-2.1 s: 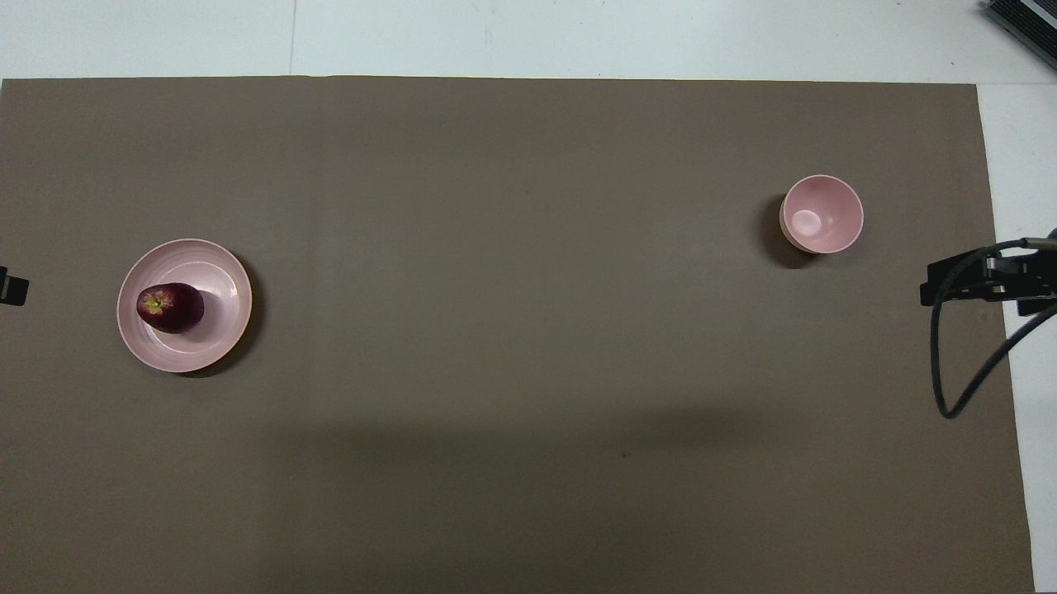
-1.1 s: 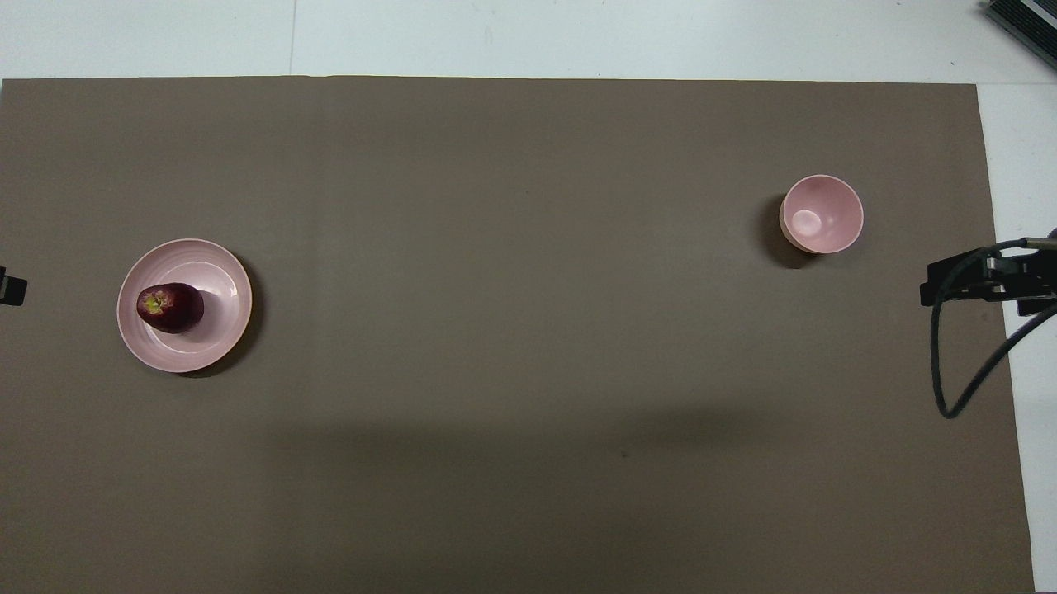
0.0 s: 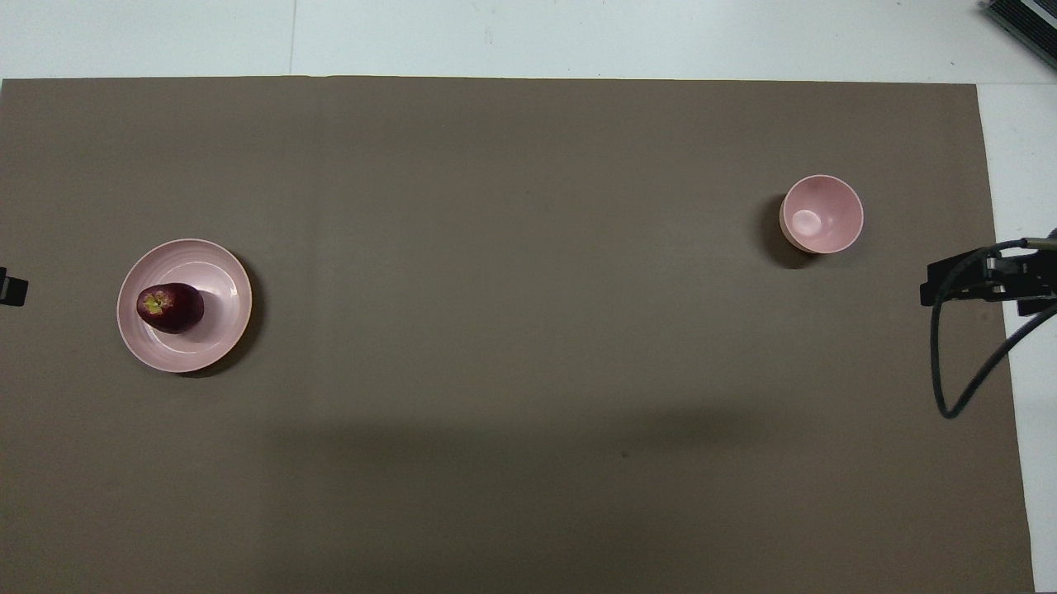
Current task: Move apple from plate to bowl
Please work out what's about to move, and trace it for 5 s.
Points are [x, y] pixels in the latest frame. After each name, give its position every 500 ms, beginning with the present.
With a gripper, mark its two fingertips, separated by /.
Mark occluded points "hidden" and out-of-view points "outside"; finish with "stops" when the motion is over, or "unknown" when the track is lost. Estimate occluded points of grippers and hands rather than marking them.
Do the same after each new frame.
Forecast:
dark red apple: [170, 307] [170, 307] [170, 307] [170, 307] [170, 307] [170, 307] [170, 306] [166, 290] [187, 280] [272, 282] [387, 271]
robot's left gripper: [12, 295]/outside [55, 294]/outside [137, 290]/[58, 285] [156, 299]/[85, 291] [183, 297]/[118, 291] [198, 306]/[136, 300] [191, 304]/[142, 299] [181, 275]/[130, 268] [239, 285]/[191, 278] [330, 272]/[292, 275] [413, 257]/[380, 266]
robot's right gripper: [1018, 304]/[928, 295] [1018, 304]/[928, 295] [1018, 304]/[928, 295] [986, 312]/[900, 292] [903, 357]/[832, 313] [851, 377]/[794, 316] [760, 373]/[718, 304] [642, 348]/[617, 272] [558, 334]/[547, 258] [522, 335]/[518, 261] [520, 333]/[520, 259]

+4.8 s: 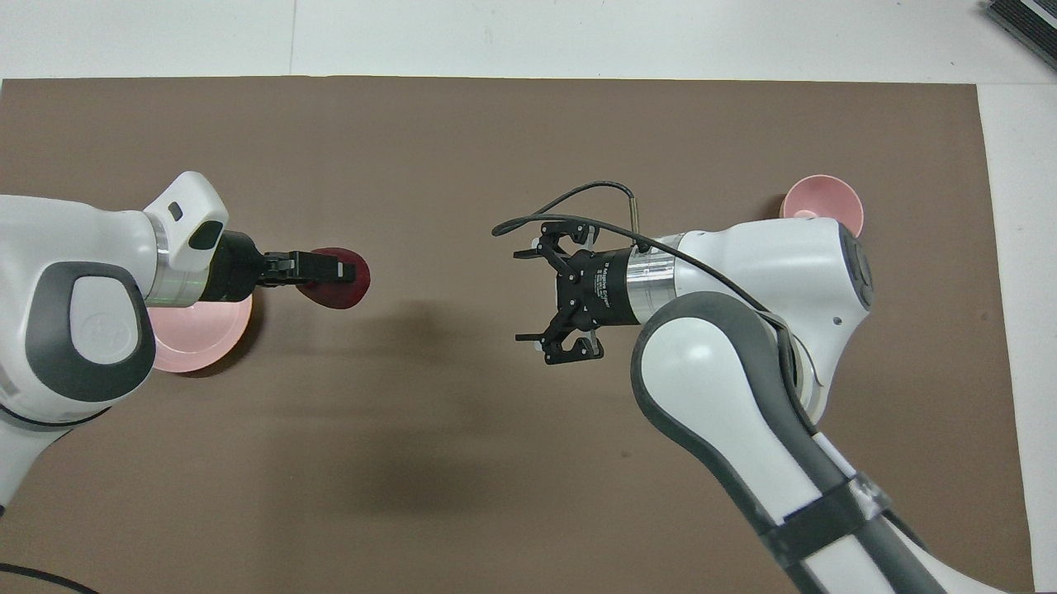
dark red apple: [334, 277] [448, 264] [476, 292] [481, 304] [486, 305] [486, 305] [486, 305] [486, 301] [499, 292] [572, 265] [624, 258]
robot's left gripper: [375, 270]/[340, 276] [462, 253]/[427, 263] [490, 284]/[455, 290] [496, 295]/[460, 301] [503, 300]/[467, 304] [503, 296]/[467, 301] [504, 296]/[466, 300] [506, 296]/[458, 301] [426, 283]/[379, 287] [270, 291]/[206, 278] [147, 265]/[61, 245]
robot's right gripper: [522, 332]/[520, 258] [509, 331]/[513, 259] [496, 331]/[502, 262] [496, 334]/[496, 264] [487, 339]/[485, 269] [477, 334]/[475, 278] [477, 334]/[475, 277] [475, 328]/[474, 271] [499, 313]/[498, 257] [586, 282]/[577, 231] [629, 273]/[605, 231]

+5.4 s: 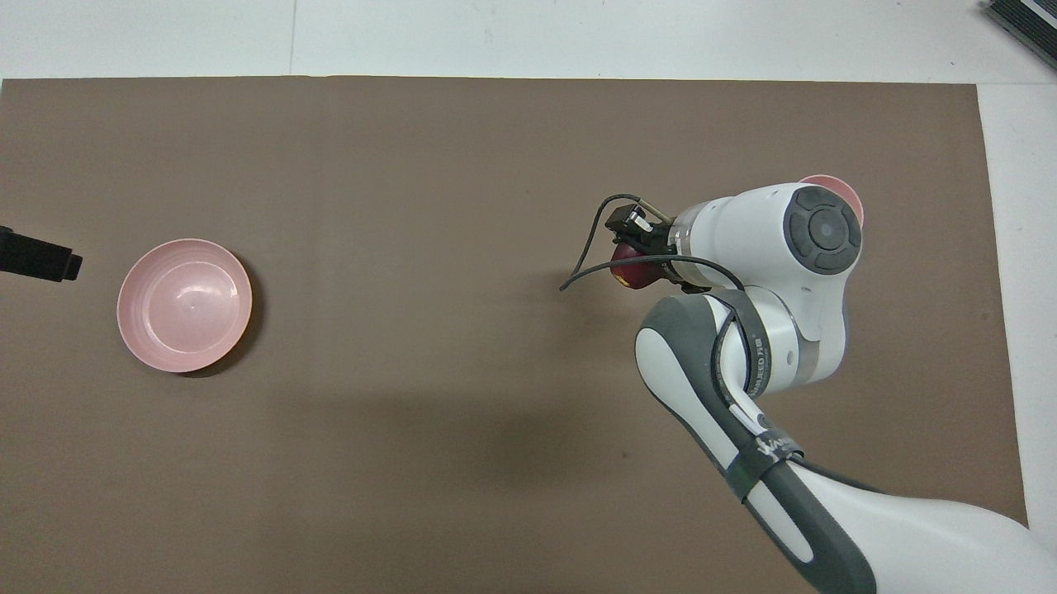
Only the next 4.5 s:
dark red apple: [639, 261] [715, 217] [798, 192] [820, 199] [818, 207] [816, 213] stops
robot's left gripper: [42, 273]/outside [21, 276]/outside stops
robot's right gripper: [660, 264]/[621, 236] [724, 222]/[679, 203] [818, 186]/[769, 177] [840, 195]/[792, 188] [843, 202]/[786, 193] [864, 196]/[800, 188] [889, 228]/[815, 221] [945, 272]/[861, 265] [989, 296]/[896, 294] [982, 280]/[890, 279]

